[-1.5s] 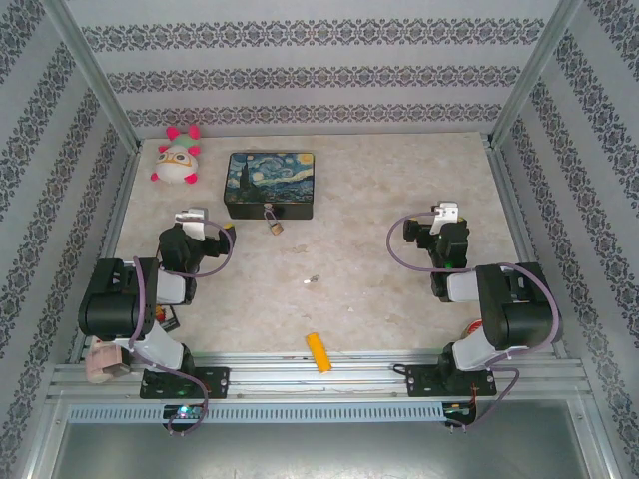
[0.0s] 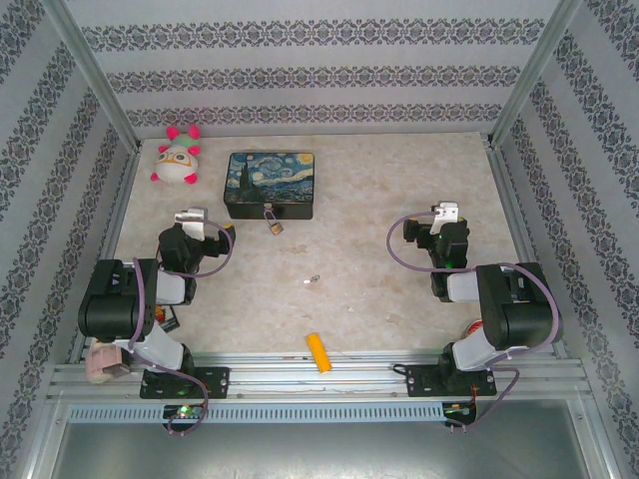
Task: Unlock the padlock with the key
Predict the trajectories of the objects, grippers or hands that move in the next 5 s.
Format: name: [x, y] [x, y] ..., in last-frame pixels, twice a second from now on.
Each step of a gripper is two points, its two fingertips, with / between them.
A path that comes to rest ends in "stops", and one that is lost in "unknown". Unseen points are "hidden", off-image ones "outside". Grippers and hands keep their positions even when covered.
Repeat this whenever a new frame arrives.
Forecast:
Starry Night tin box: [270, 186] [270, 186] [270, 186] [271, 186] [278, 185] [284, 186] [302, 205] [318, 220] [309, 208] stops
brass padlock: [274, 224] [274, 224] [274, 224] [274, 224] [277, 223] [282, 225] [297, 242] [316, 260] [316, 249] stops
robot's left gripper: [197, 220]/[229, 224] [170, 205]/[205, 201] [191, 189]/[217, 176] [226, 190]/[248, 178] [235, 191]/[253, 183] [244, 196]/[258, 192] [261, 216]/[275, 212] [275, 230]/[288, 227] [268, 220]/[286, 215] [261, 215]/[292, 209] [229, 227]/[261, 217]
robot's right gripper: [414, 216]/[448, 217] [424, 202]/[460, 206] [398, 189]/[428, 198] [329, 190]/[351, 196] [305, 185]/[321, 190] [317, 186]/[326, 189] [338, 206]/[344, 208] [354, 221]/[361, 224] [344, 204]/[354, 207] [343, 212]/[362, 216] [343, 254]/[361, 253]

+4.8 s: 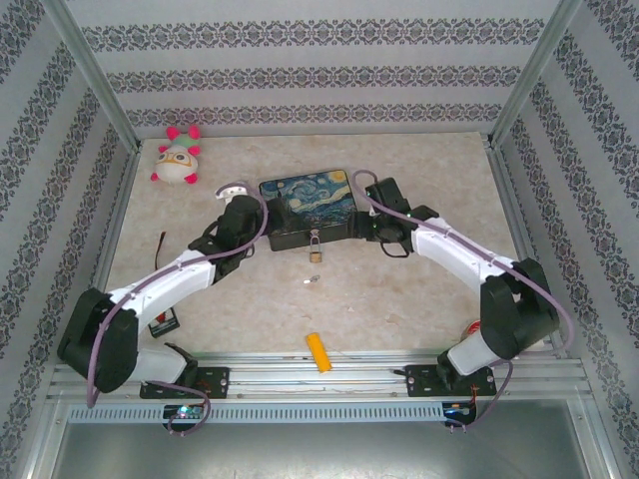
small silver key: [312, 279] hidden hidden hidden hidden hidden [314, 272] [320, 255] [326, 237] [328, 225] [325, 222]
robot's left gripper: [243, 214]/[276, 204] [214, 239]/[246, 226] [211, 244]/[243, 230] [213, 245]/[244, 231] [213, 246]/[244, 232] [213, 247]/[244, 233] [212, 249]/[244, 235] [223, 245]/[254, 235] [247, 232]/[272, 231] [290, 236]/[307, 250] [312, 229]/[325, 245]
robot's right gripper: [353, 227]/[372, 229] [327, 276]/[343, 272] [315, 285]/[329, 279] [310, 280]/[323, 275] [312, 280]/[321, 277] [315, 279]/[321, 277] [316, 279]/[316, 279] [330, 263]/[331, 263] [332, 239]/[333, 239] [331, 220]/[331, 220] [327, 219]/[327, 219]

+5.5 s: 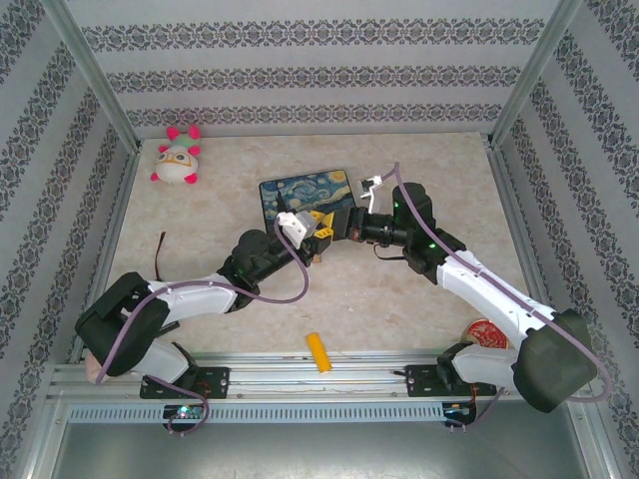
robot's left gripper: [325, 217]/[334, 227] [327, 220]/[328, 220] [317, 215]/[317, 215] [316, 219]/[316, 219] [318, 219]/[318, 219] [312, 213]/[319, 222] [292, 209]/[310, 228] [313, 203]/[325, 214] [319, 207]/[324, 211] stops
robot's right gripper: [325, 221]/[325, 221] [324, 221]/[324, 221] [328, 218]/[334, 221] [323, 220]/[329, 224] [313, 222]/[321, 227] [316, 224]/[316, 224] [339, 215]/[339, 215] [333, 217]/[333, 217] [330, 216]/[330, 216] stops

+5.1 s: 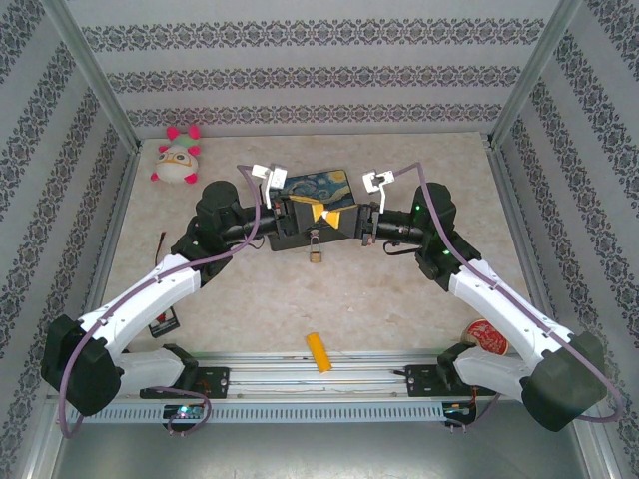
small silver key: [324, 215] [323, 217] [312, 223] [313, 228] [313, 229] [313, 229] [312, 229] [315, 229] [335, 236] [354, 253] [361, 266]
robot's left gripper: [320, 205]/[323, 207] [319, 212]/[319, 212] [310, 220]/[310, 220] [313, 228]/[313, 228] [313, 224]/[313, 224] [313, 225]/[313, 225] [313, 224]/[313, 224] [308, 221]/[310, 223] [270, 203]/[299, 213] [274, 248]/[308, 250] [279, 261]/[310, 260]
robot's right gripper: [327, 217]/[327, 217] [327, 218]/[329, 216] [337, 223]/[342, 218] [321, 233]/[323, 229] [315, 234]/[317, 230] [314, 234]/[316, 230] [312, 235]/[313, 232] [313, 232]/[313, 232] [338, 235]/[339, 235] [357, 260]/[357, 260] [364, 272]/[364, 272]

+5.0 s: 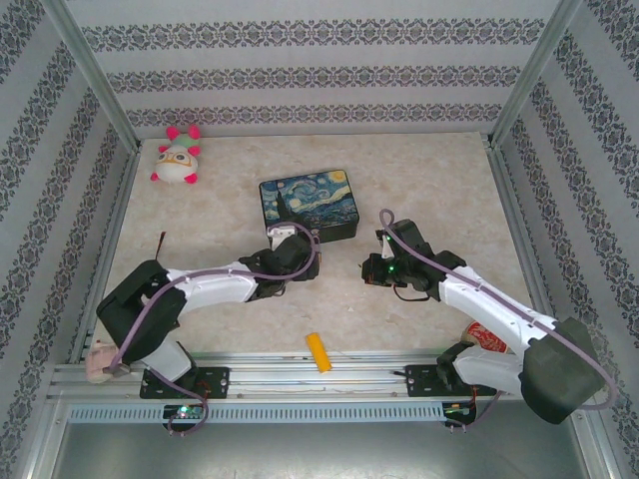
small silver key: [361, 266] [365, 264] [365, 263] [365, 264] [362, 264] [362, 264] [364, 269] [362, 270] [352, 270] [343, 271] [339, 268]
robot's left gripper: [280, 261]/[310, 260] [300, 250]/[322, 248] [305, 245]/[324, 244] [304, 247]/[319, 247] [302, 248]/[318, 248] [304, 250]/[315, 251] [310, 251]/[319, 251] [320, 254]/[329, 251] [322, 255]/[330, 252] stops
robot's right gripper: [364, 272]/[364, 272] [368, 270]/[368, 270] [368, 268]/[368, 269] [367, 270]/[367, 270] [365, 269]/[365, 269] [365, 269]/[365, 269] [366, 272]/[366, 272] [366, 278]/[366, 278] [352, 276]/[352, 276] [346, 278]/[346, 278] [339, 271]/[340, 271]

